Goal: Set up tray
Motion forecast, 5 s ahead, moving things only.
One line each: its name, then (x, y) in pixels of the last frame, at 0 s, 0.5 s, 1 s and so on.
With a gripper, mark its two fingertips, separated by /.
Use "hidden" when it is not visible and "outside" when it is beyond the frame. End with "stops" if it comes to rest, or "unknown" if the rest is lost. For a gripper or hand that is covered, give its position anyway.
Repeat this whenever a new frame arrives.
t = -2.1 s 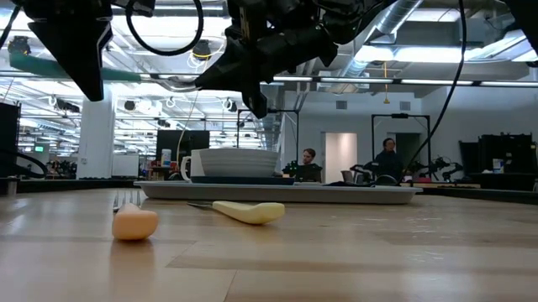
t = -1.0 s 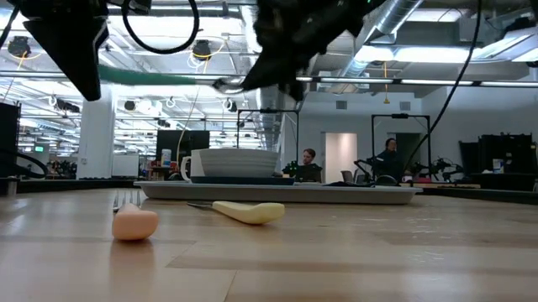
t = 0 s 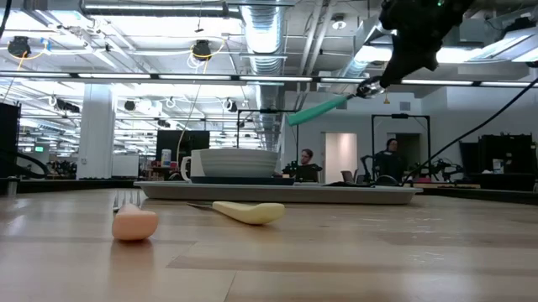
spoon with green handle: (335, 103) (330, 115) (336, 102) (341, 111) (337, 140) (342, 152) (350, 160) (341, 166) (337, 178) (323, 184) (314, 185)
robot's left gripper: outside outside outside outside (205, 7)/outside (205, 12)/(205, 1) (204, 17)/(204, 4) stops
robot's right gripper: (381, 87)/(381, 87) (377, 98)/(377, 98) (372, 73)/(372, 73) (363, 79)/(363, 79) (336, 115)/(336, 115) (336, 122)/(336, 122) (339, 132)/(339, 132) (336, 146)/(336, 146) (327, 166)/(327, 166) (322, 180)/(322, 180) (319, 182)/(319, 182)

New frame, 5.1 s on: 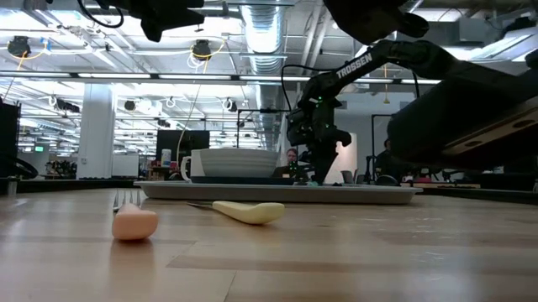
robot's left gripper: (204, 17)/(203, 4) (203, 20)/(203, 6) (203, 20)/(203, 7) (203, 21)/(202, 8) (203, 21)/(202, 8) (203, 21)/(202, 8) (203, 21)/(201, 8) (201, 26)/(200, 13) stops
robot's right gripper: (319, 182)/(318, 182) (321, 183)/(321, 183) (321, 184)/(321, 184) (320, 184)/(319, 184) (320, 184)/(319, 185) (325, 182)/(322, 183) (327, 164)/(325, 166) (313, 151)/(310, 154) (363, 113)/(361, 118) (351, 154)/(350, 153) (332, 183)/(332, 183)

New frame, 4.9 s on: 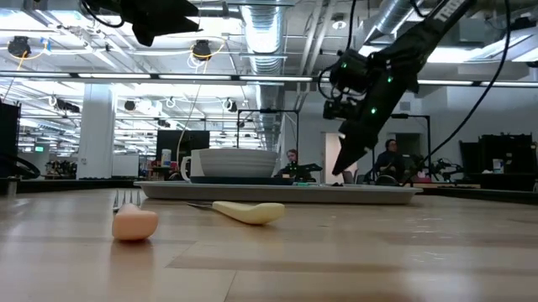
robot's left gripper: (198, 25)/(198, 12) (198, 25)/(198, 12) (198, 25)/(198, 12) (198, 25)/(198, 12) (183, 23)/(180, 10) outside outside outside outside outside outside
robot's right gripper: (332, 175)/(332, 175) (339, 199)/(339, 199) (364, 194)/(364, 194) (345, 173)/(344, 172) (361, 175)/(361, 175) (377, 118)/(380, 118) (329, 78)/(333, 82) (262, 14)/(265, 23) outside (188, 27)/(197, 38) (138, 67)/(146, 77)

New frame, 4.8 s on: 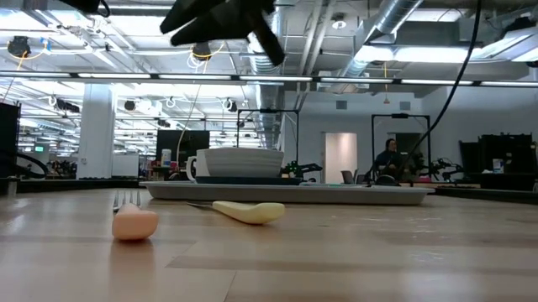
robot's left gripper: outside outside outside outside outside outside outside (98, 36)/(40, 27) (110, 148)/(59, 160) (128, 179)/(78, 189) (153, 182)/(106, 191)
robot's right gripper: (165, 31)/(172, 40) (98, 81)/(109, 91) (185, 129)/(194, 134) (197, 137)/(206, 141) (184, 152)/(193, 155) (130, 119)/(141, 127) (225, 143)/(234, 146) (348, 61)/(354, 60) (390, 117)/(396, 116) (386, 130)/(392, 129) (394, 127)/(400, 127)

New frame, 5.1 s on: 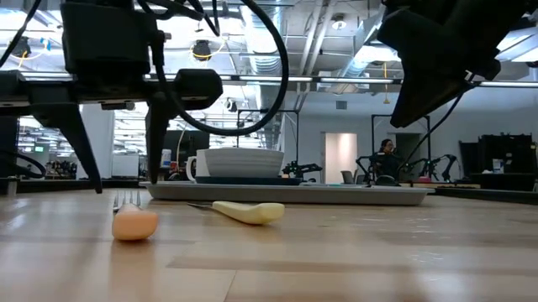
fork with peach handle: (133, 218) (133, 218) (126, 219) (119, 221) (159, 190) (217, 121) (264, 54) (266, 40) (265, 35) stops
robot's left gripper: (151, 183)/(104, 191) (147, 213)/(98, 222) (125, 227)/(99, 231) (117, 224)/(114, 224) (146, 183)/(145, 184) (201, 96)/(200, 97) (244, 25)/(243, 26) (245, 13)/(245, 14) (244, 6)/(243, 7) (243, 3)/(243, 4) (243, 2)/(243, 3)
robot's right gripper: (394, 127)/(400, 127) (393, 127)/(399, 126) (391, 127)/(397, 126) (390, 126)/(396, 126) (388, 126)/(394, 125) (378, 120)/(384, 121) (365, 50)/(371, 55) (348, 8)/(353, 14) (315, 23)/(327, 31) (274, 43)/(289, 54) (263, 61)/(272, 68)

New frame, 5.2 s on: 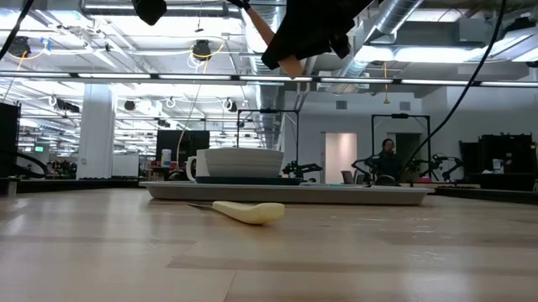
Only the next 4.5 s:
fork with peach handle: (268, 36) (266, 34) (266, 34) (272, 57) (301, 92) (314, 117) (328, 143) (322, 161) (317, 174) (315, 179)
robot's left gripper: (243, 2)/(242, 3) (245, 4)/(240, 9) outside/(217, 1) outside outside outside outside outside outside outside
robot's right gripper: (266, 63)/(268, 65) (262, 56)/(264, 59) (262, 60)/(264, 63) (274, 85)/(277, 87) (298, 109)/(301, 112) (309, 145)/(311, 148) (324, 158)/(328, 160) (307, 166)/(310, 168) (311, 185)/(314, 187) (308, 186)/(312, 188)

